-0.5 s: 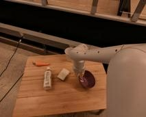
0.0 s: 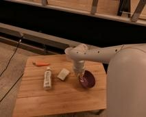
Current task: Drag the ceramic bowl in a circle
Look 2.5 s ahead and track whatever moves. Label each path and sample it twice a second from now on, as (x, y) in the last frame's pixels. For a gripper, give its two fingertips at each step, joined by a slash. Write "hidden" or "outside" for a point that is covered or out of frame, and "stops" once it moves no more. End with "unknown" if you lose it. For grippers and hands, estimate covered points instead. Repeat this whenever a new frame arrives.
robot's right gripper: (78, 79)/(80, 79) (78, 79)/(80, 79) (78, 79)/(80, 79) (79, 79)/(80, 79) (75, 79)/(83, 79) (72, 79)/(87, 78)

